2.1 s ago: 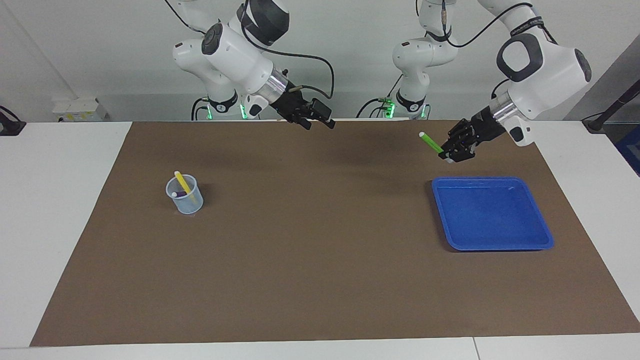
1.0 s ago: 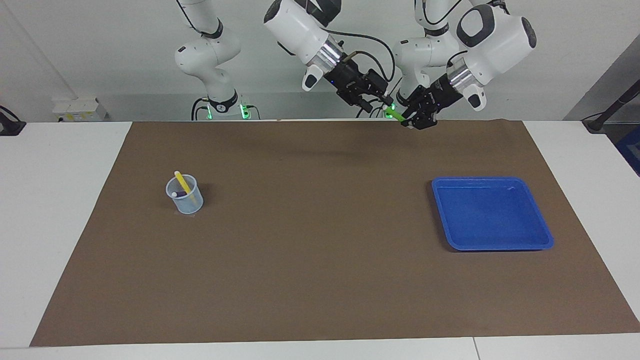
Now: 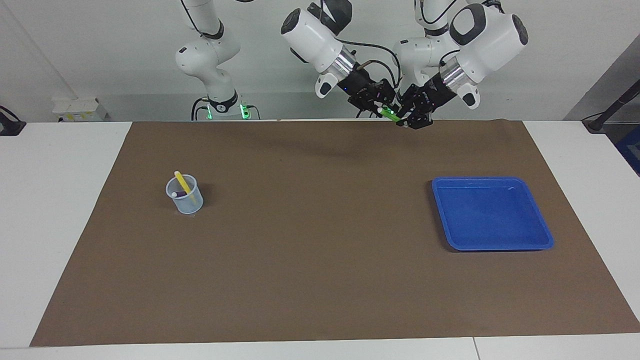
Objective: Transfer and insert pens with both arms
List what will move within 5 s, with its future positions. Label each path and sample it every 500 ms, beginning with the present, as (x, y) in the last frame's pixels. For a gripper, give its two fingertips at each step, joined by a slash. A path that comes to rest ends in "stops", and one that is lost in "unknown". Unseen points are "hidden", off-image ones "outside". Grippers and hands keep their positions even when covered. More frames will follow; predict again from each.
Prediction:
green pen: (395, 118) (394, 118) (393, 118) (388, 122) (365, 133) (300, 140) (222, 157) (193, 172) (185, 185) (187, 192) (186, 194)
robot's left gripper: (397, 127)/(395, 121) (396, 126)/(394, 120) (397, 126)/(395, 120) (396, 129)/(391, 109) (399, 129)/(394, 108) (422, 130)/(422, 112) (438, 125)/(452, 113) (469, 118)/(490, 111) (488, 123)/(512, 114) (488, 125)/(513, 118) (500, 129)/(526, 122)
robot's right gripper: (384, 115)/(398, 111) (388, 116)/(394, 114) (388, 117)/(393, 115) (385, 120)/(390, 118) (362, 133)/(367, 131) (300, 140)/(305, 137) (215, 157)/(220, 153) (190, 168)/(193, 163) (183, 176)/(186, 172) (178, 180)/(187, 169) (182, 170)/(205, 151)

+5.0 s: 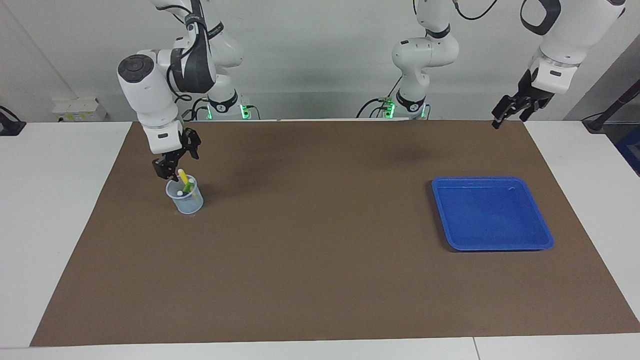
robot's left gripper: (500, 129)/(526, 122) (514, 126)/(542, 118) (518, 130)/(547, 122) (515, 138)/(544, 130) (506, 143)/(538, 140) (502, 145)/(535, 142) (499, 147)/(532, 145) stops
robot's right gripper: (182, 170)/(205, 151) (189, 146)/(220, 130) (170, 157)/(203, 142) (172, 157)/(206, 145) (168, 158)/(203, 146) (164, 156)/(199, 146) stops

